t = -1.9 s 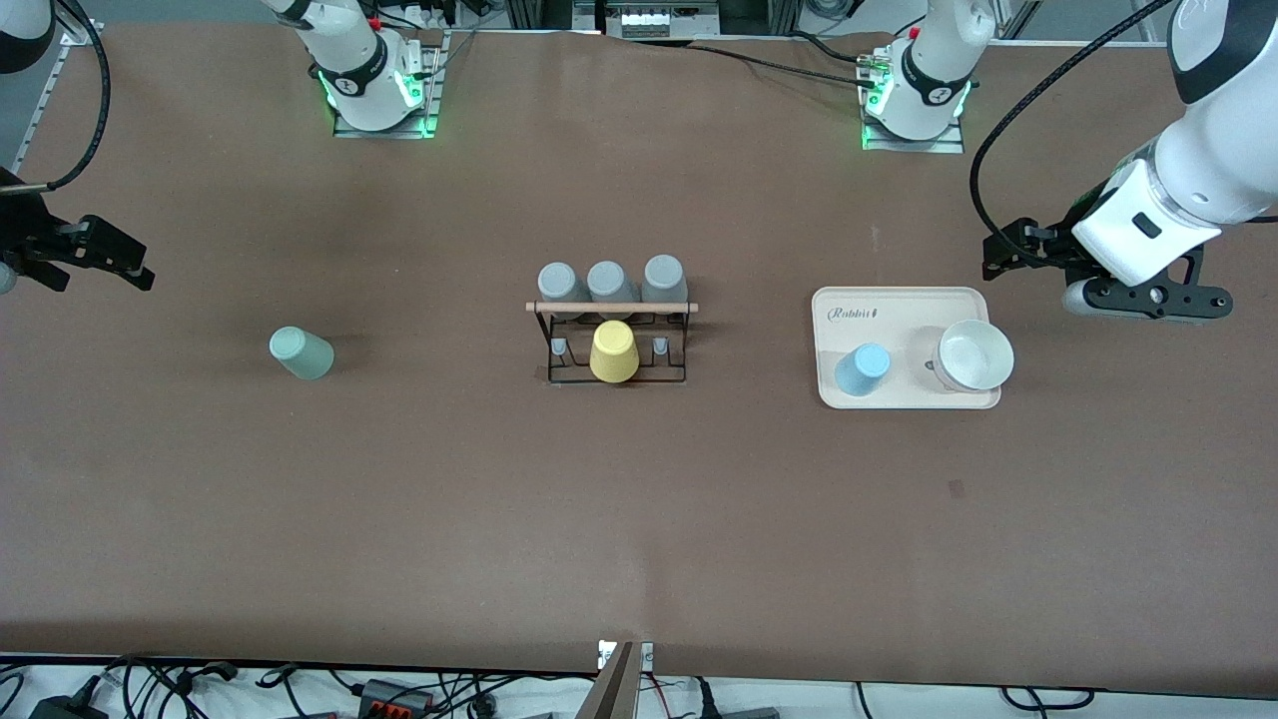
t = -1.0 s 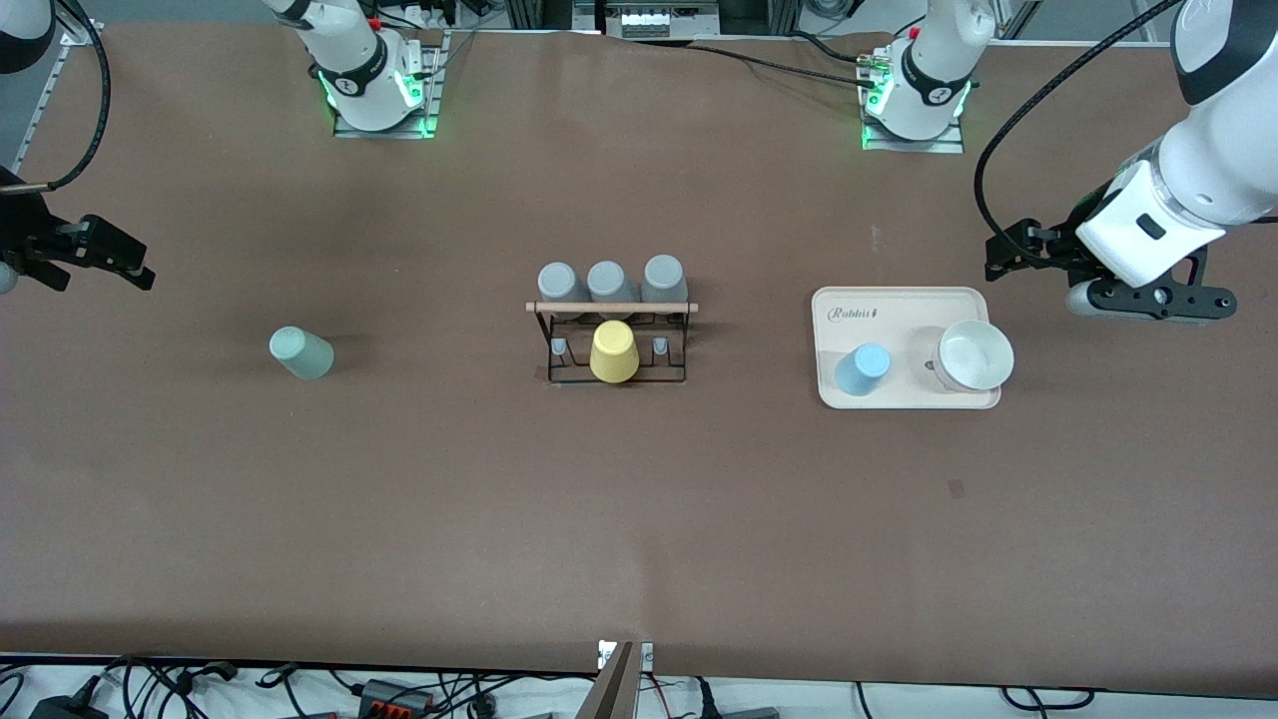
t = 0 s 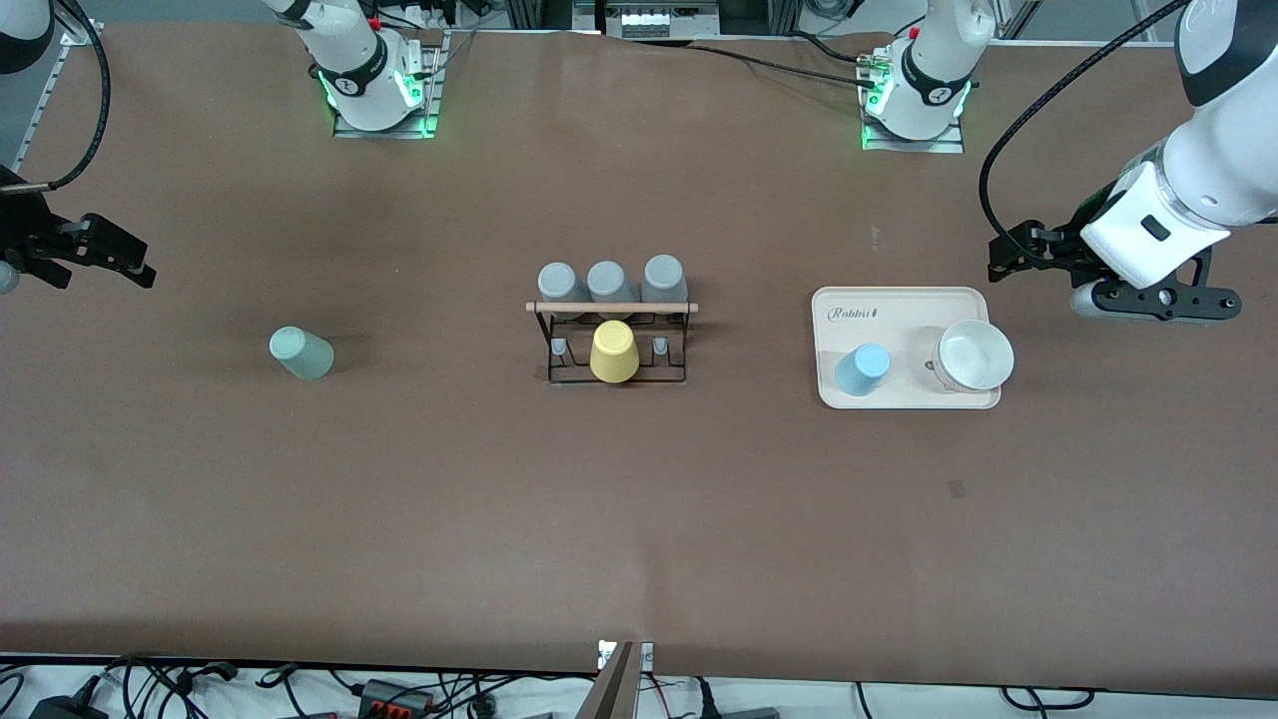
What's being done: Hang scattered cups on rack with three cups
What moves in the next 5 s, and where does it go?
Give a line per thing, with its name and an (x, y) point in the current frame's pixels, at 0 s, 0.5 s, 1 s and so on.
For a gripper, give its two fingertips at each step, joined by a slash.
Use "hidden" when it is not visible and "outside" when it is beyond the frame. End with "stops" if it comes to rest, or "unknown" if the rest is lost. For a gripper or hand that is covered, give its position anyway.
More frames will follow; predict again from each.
light blue cup: (863, 369) (863, 369) (863, 369) (863, 369) (863, 369) (863, 369) (872, 374) (852, 363) (785, 349) (704, 343) (665, 352)
robot's left gripper: (993, 274)/(1069, 280) (984, 283)/(1058, 289) (913, 354)/(977, 361) (879, 389)/(935, 393) (858, 373)/(912, 380) (848, 360)/(900, 366) (853, 364)/(889, 368) (862, 361)/(901, 367) (771, 308)/(814, 319) (696, 318)/(738, 321) (656, 338)/(697, 336)

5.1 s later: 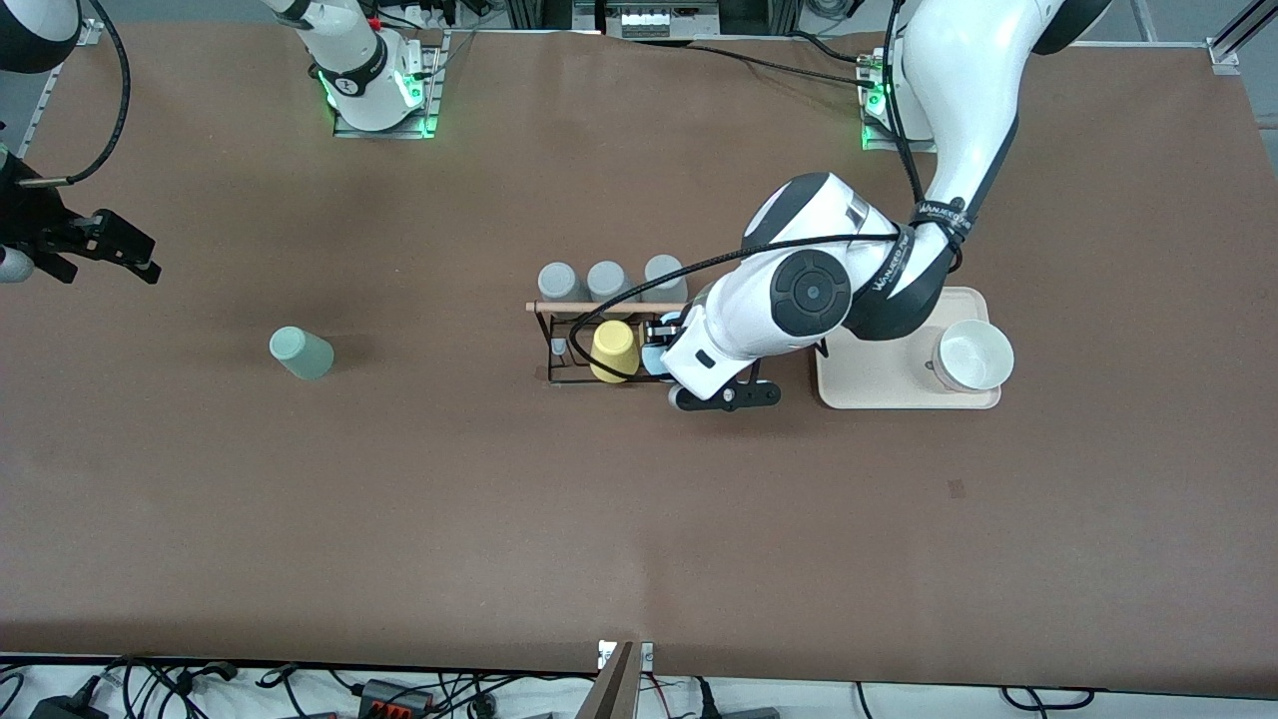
robot's left gripper: (654, 338)/(696, 336) (643, 335)/(683, 335) (645, 341)/(684, 344) (694, 349)/(758, 352) (828, 343)/(896, 335) (876, 304)/(947, 293) (933, 309)/(1004, 303) (974, 291)/(1046, 283) (984, 286)/(1058, 279) stops
robot's right gripper: (75, 276)/(152, 277) (78, 273)/(155, 274) (92, 267)/(165, 269) (129, 288)/(198, 289) (173, 312)/(235, 313) (206, 346)/(264, 348) (239, 356)/(293, 356) (254, 353)/(307, 354) (265, 349)/(316, 350) (275, 348)/(311, 349) (271, 360)/(310, 358)

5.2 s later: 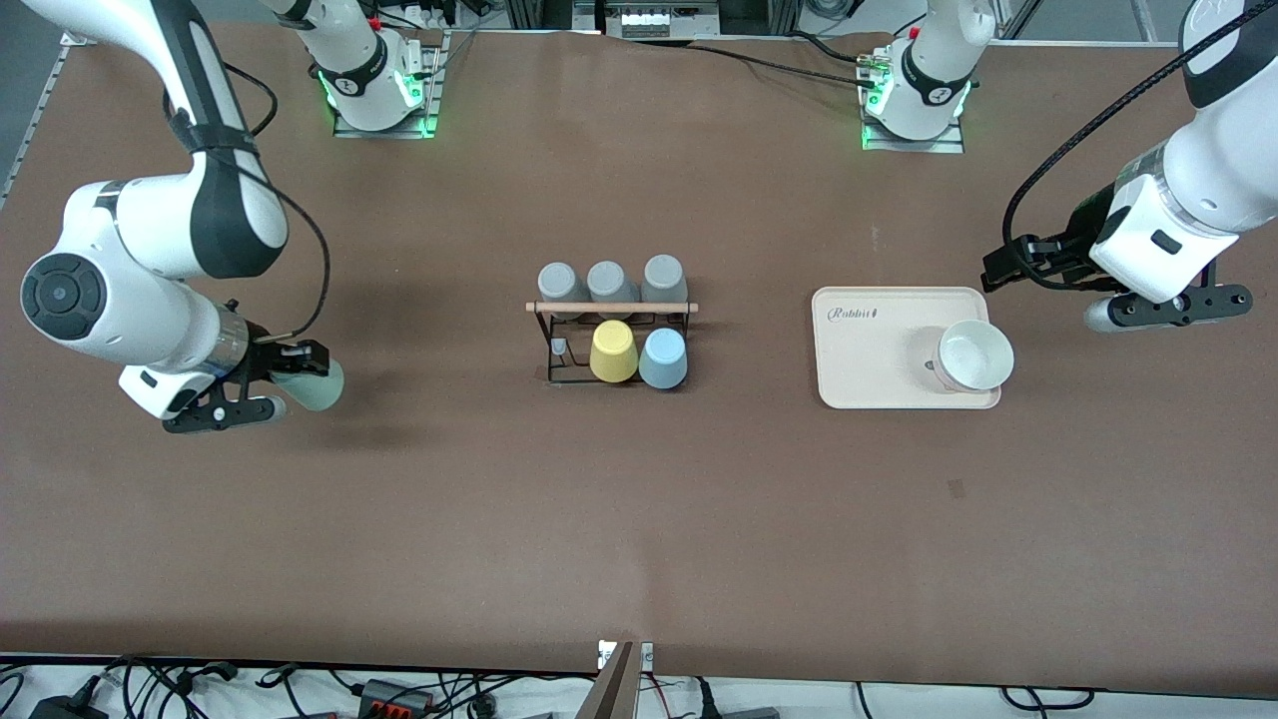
pale green cup: (307, 379) (396, 386) (483, 372) (517, 366) (547, 360) (560, 357) stops
robot's right gripper: (278, 376)/(321, 370) (384, 392)/(427, 376) (452, 367)/(497, 358) (514, 345)/(558, 342) (528, 341)/(571, 339) (531, 344)/(572, 343) (537, 350)/(577, 348) (523, 356)/(582, 354) (435, 366)/(503, 372) (206, 383)/(276, 397) (52, 355)/(129, 368)

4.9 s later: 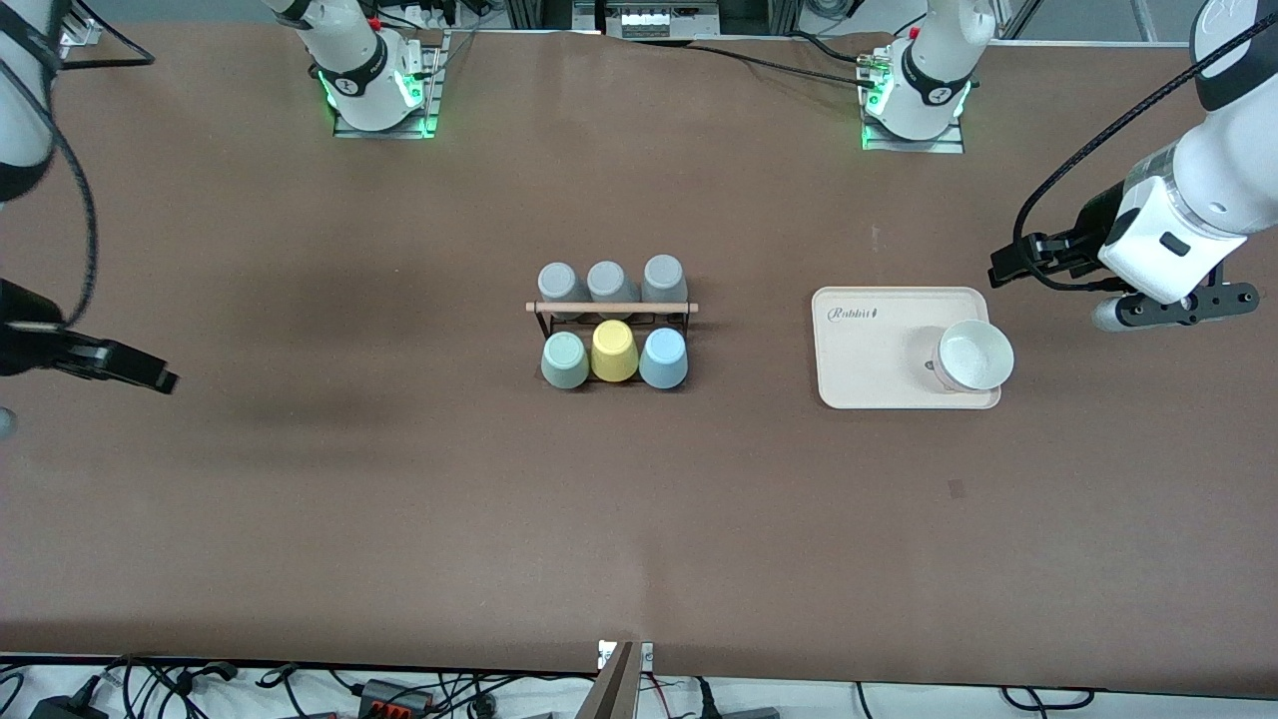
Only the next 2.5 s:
robot's right gripper: (94, 369)/(167, 383) (1, 329)/(88, 338) (15, 313)/(101, 319) (50, 259)/(131, 262) (53, 270)/(134, 273) (66, 275)/(146, 276)

